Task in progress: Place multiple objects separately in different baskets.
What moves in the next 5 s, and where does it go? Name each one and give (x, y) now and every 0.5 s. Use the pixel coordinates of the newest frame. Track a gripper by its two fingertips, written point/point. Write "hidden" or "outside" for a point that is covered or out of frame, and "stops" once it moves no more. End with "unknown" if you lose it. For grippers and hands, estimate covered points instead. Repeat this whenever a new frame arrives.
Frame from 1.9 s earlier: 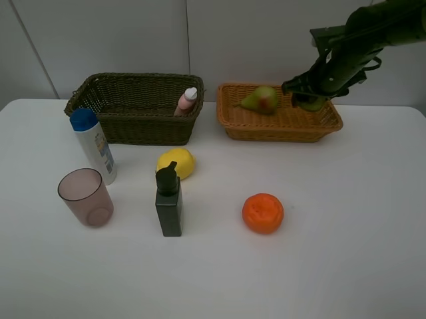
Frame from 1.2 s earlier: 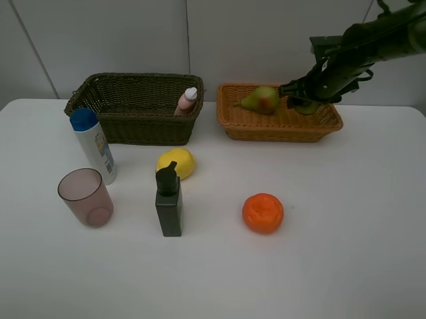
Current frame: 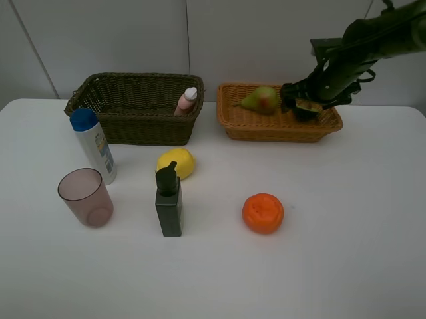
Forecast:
gripper: (284, 112)/(324, 109) (277, 118)/(320, 112) (268, 140)/(315, 128) (251, 177)/(303, 159) (238, 207)/(291, 185) (238, 216)/(289, 194) (238, 220)/(288, 198) (239, 225)/(288, 202) (242, 225)/(283, 205) (245, 225)/(278, 208) (243, 219)/(277, 202)

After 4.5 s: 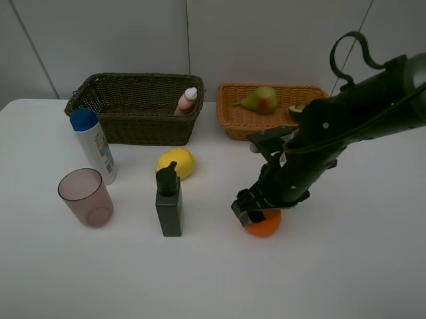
orange: (261, 217) (260, 212) (257, 193) (253, 174) (260, 114) (279, 93) (285, 99) (282, 104) (281, 103) (281, 109) (280, 117)
gripper: (245, 225)/(278, 208) (244, 220)/(277, 203) (239, 201)/(275, 184) (234, 179)/(272, 164) (241, 117)/(279, 107) (263, 93)/(298, 88) (270, 100)/(302, 96) (267, 105)/(298, 101) (267, 104)/(297, 100) (265, 105)/(300, 101) (263, 105)/(304, 102)

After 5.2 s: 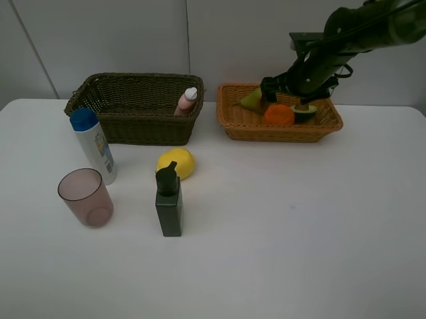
gripper: (263, 105)/(304, 102) (262, 105)/(304, 101) (254, 98)/(298, 93) (224, 116)/(268, 105) (192, 135)/(245, 122) (159, 154)/(223, 141) (134, 174)/(200, 164) (132, 190)/(195, 181) (140, 200)/(200, 190) (144, 207)/(203, 196) (162, 206)/(193, 200)

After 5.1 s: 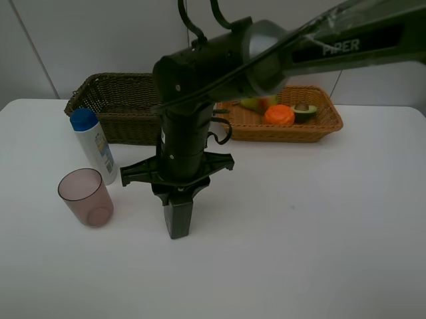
dark green pump bottle: (178, 204) (178, 204) (179, 206) (181, 203) (173, 169) (159, 113) (150, 72) (153, 63) (160, 73) (163, 83) (165, 89)
gripper: (165, 205)/(190, 200) (165, 205)/(190, 200) (166, 207)/(192, 201) (168, 204)/(194, 197) (159, 169)/(187, 160) (146, 108)/(175, 101) (136, 69)/(165, 63) (140, 62)/(165, 59) (149, 76)/(172, 73) (152, 86)/(174, 83) (154, 93)/(176, 90)

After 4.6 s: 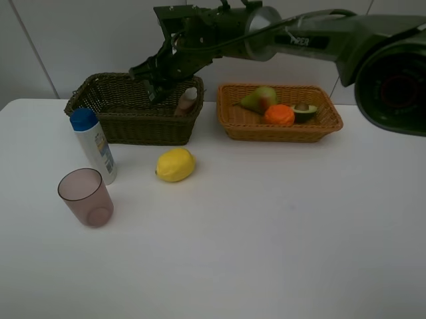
dark green pump bottle: (164, 84) (166, 90) (168, 96) (168, 97) (169, 105) stops
gripper: (152, 88)/(174, 84) (154, 94)/(176, 90) (156, 100)/(178, 97) (158, 101)/(180, 98) (149, 102)/(188, 99) (146, 96)/(194, 93) (145, 73)/(198, 63) (150, 68)/(197, 56) (160, 90)/(195, 76) (168, 113)/(192, 96) (173, 139)/(188, 119)

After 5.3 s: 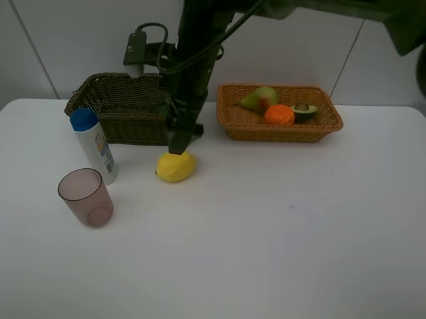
yellow lemon: (176, 164) (176, 164) (176, 164) (176, 164) (175, 166) (173, 167) (173, 168) (174, 168) (174, 167) (174, 158) (174, 154)
gripper: (175, 154)/(186, 132) (173, 175)/(182, 147) (174, 183)/(181, 154) (176, 189)/(180, 158) (176, 185)/(179, 158) (175, 182)/(178, 159) (175, 181)/(177, 159) (175, 182)/(178, 160) (175, 181)/(178, 158) (174, 173)/(178, 149) (174, 169)/(178, 144)

